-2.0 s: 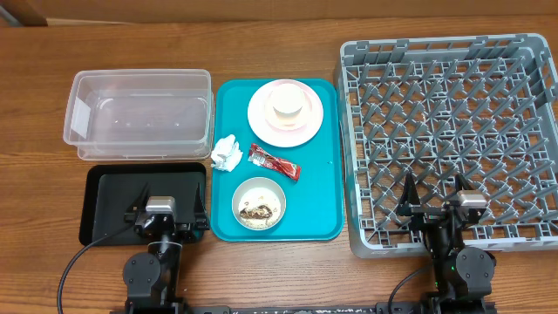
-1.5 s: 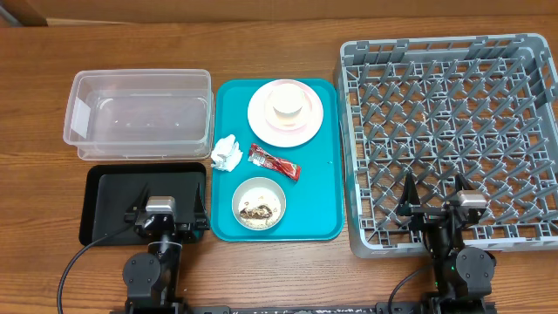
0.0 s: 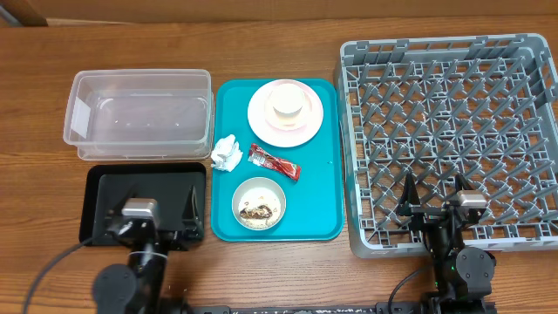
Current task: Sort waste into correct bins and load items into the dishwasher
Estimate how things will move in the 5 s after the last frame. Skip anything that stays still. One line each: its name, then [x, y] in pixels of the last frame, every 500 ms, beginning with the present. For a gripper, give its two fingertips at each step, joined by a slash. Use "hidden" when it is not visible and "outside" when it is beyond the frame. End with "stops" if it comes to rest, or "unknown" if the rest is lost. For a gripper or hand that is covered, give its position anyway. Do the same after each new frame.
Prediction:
red snack wrapper: [274, 162] [274, 162] [274, 162] [274, 162] [274, 162] [274, 162] [274, 162] [274, 162] [274, 162] [272, 157] [270, 148]
robot's left gripper: [138, 185]/[191, 186] [143, 163]/[196, 163] [156, 135]/[205, 130] [208, 138]/[208, 138] [248, 134]/[266, 131] [275, 151]/[295, 145] [275, 161]/[294, 155] [275, 165]/[292, 159] [274, 165]/[289, 160] [273, 167]/[286, 163] [279, 166]/[279, 166]

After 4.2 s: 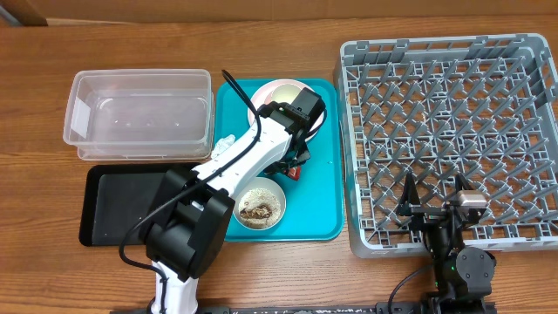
red snack wrapper: [274, 162] [271, 154] [269, 145] [259, 137] [220, 134] [180, 132] [157, 130] stops
robot's left gripper: [274, 165]/[288, 160] [275, 167]/[284, 164] [276, 170]/[276, 170] [263, 116]/[263, 116] [164, 109]/[164, 109] [157, 122]/[158, 121] [145, 118]/[165, 105] [192, 129]/[213, 125] [225, 140]/[243, 141] [224, 147]/[246, 152] [220, 149]/[241, 155]

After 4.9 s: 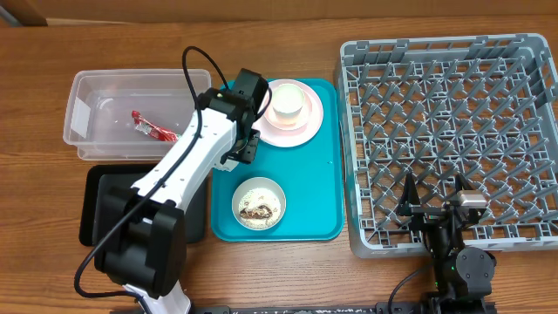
crumpled white napkin: [227, 154] hidden hidden hidden hidden hidden [232, 138] hidden hidden hidden [185, 113]
robot's left gripper: [220, 148]/[241, 154] [218, 152]/[239, 158] [221, 154]/[242, 159] [225, 154]/[246, 158] [227, 153]/[247, 157] [242, 160]/[251, 161] [246, 155]/[247, 155] [228, 107]/[228, 107] [171, 85]/[171, 85] [157, 94]/[185, 82] [208, 108]/[237, 102]

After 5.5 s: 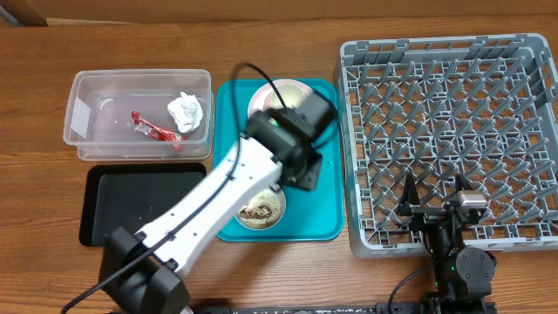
light grey bowl: [259, 203] [259, 203] [259, 203] [259, 203] [257, 201] [252, 192] [220, 186] [183, 184] [158, 190] [151, 190] [146, 178]
rice with brown food scrap: [258, 209] [258, 209] [258, 209] [258, 209] [256, 207] [251, 198] [219, 192] [182, 190] [158, 194] [147, 196] [136, 195]
robot's left gripper: [288, 176]/[305, 180] [285, 199]/[296, 201] [281, 205]/[290, 206] [285, 205]/[285, 205] [283, 202]/[283, 202] [275, 196]/[275, 196] [246, 181]/[246, 181] [206, 175]/[206, 175] [175, 174]/[176, 174] [151, 172]/[151, 171] [139, 163]/[139, 163]

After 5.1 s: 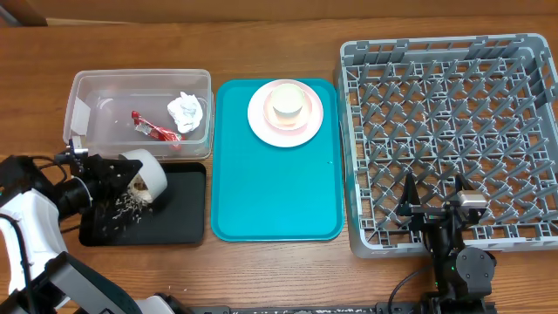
light grey bowl: [145, 175] [136, 176] [136, 168] [137, 164] [136, 162] [146, 172] [186, 157] [235, 177] [253, 183] [261, 182] [262, 181]
rice with brown food scrap: [133, 195] [133, 208] stops
robot's left gripper: [140, 163]/[140, 163] [126, 167]/[126, 167] [126, 163]/[126, 163] [123, 159]/[123, 159] [121, 157]/[121, 157] [136, 164]/[136, 164] [184, 146]/[184, 145] [262, 171]/[262, 171] [276, 183]/[280, 183] [271, 163]/[302, 164] [229, 91]/[278, 81]

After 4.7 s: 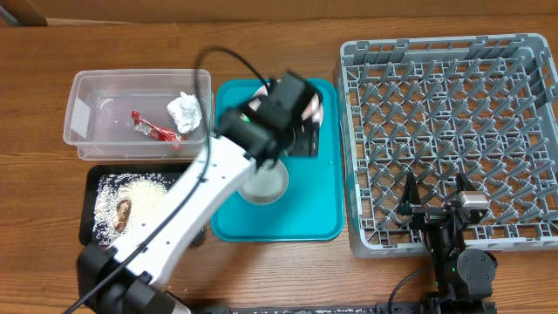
small cream cup: hidden [287, 101] [287, 101] [287, 101] [287, 101] [287, 101] hidden [287, 101] [287, 101] hidden [297, 95]
robot's left gripper: [272, 134]/[310, 134] [223, 91]/[271, 80] [223, 91]/[271, 81] [223, 91]/[271, 81] [222, 82]/[270, 72] [133, 92]/[177, 65] stops
robot's right gripper: [411, 173]/[458, 174] [405, 176]/[449, 176] [424, 143]/[476, 143] [371, 120]/[391, 119] [317, 126]/[332, 123] [279, 102]/[302, 94] [259, 100]/[282, 87] [265, 118]/[287, 106] [277, 117]/[283, 113] [285, 107]/[285, 107] [302, 108]/[302, 108]

